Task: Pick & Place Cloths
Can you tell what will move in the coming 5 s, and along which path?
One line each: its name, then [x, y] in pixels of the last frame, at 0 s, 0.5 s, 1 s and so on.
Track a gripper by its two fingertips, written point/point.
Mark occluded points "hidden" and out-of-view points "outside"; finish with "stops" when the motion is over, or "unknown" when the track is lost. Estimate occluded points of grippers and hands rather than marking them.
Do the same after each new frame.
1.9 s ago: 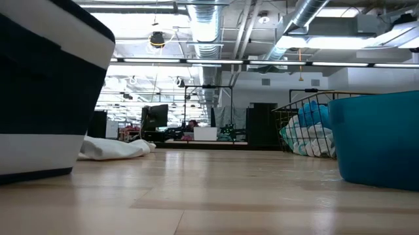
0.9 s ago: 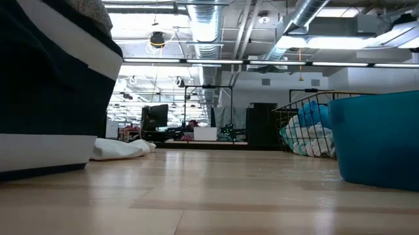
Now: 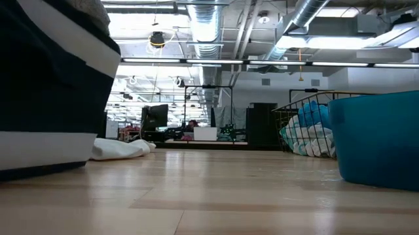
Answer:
grey patterned cloth: [84, 10] [98, 14] [98, 14] [90, 10] hidden hidden hidden hidden hidden hidden hidden
robot's left gripper: outside outside outside [144, 6]/[144, 6] [34, 25]/[34, 25] outside outside outside [137, 56]/[140, 50] [123, 119]/[126, 119] [111, 147]/[113, 147]

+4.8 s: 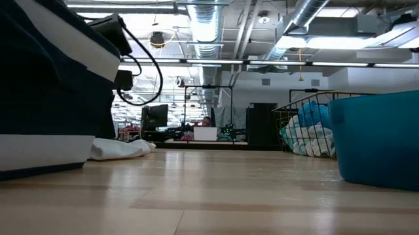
white cloth: [118, 149] [124, 148] [163, 102] [189, 61] [192, 37] [192, 31] [198, 32] [247, 28] [315, 43] [340, 91] [334, 116]
robot's left gripper: [117, 134]/[119, 134] [114, 156]/[114, 157] [164, 101]/[164, 101] [190, 25]/[190, 25] [195, 2]/[195, 2] outside outside outside stops
robot's right gripper: outside outside outside outside outside [191, 7]/[195, 22] [193, 17]/[193, 19] [229, 19]/[229, 19] [296, 26]/[297, 26] [318, 89]/[318, 89] [327, 132]/[329, 132]

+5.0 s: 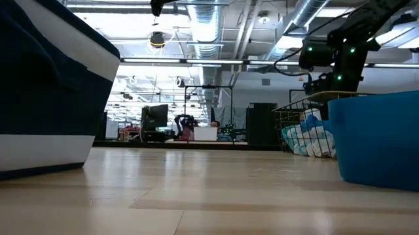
white cloth: [334, 116] [338, 106] [340, 98] [340, 98] [340, 104] [337, 114] [333, 115] [335, 108] stops
robot's right gripper: [327, 132]/[329, 132] [325, 133]/[332, 131] [317, 95]/[324, 97] [309, 43]/[312, 47] [335, 103]/[336, 103] [333, 140]/[333, 140] [328, 138]/[328, 138] [325, 105]/[325, 105] [317, 110]/[317, 110] [321, 144]/[321, 144] [318, 119]/[318, 119]

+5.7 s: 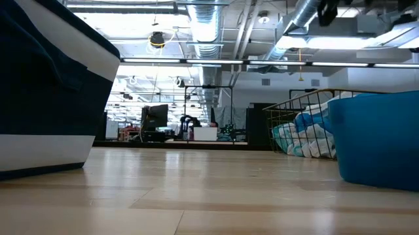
robot's left gripper: outside outside outside [110, 31]/[110, 31] stops
robot's right gripper: outside outside [335, 20]/[335, 20] [333, 30]/[333, 30] stops

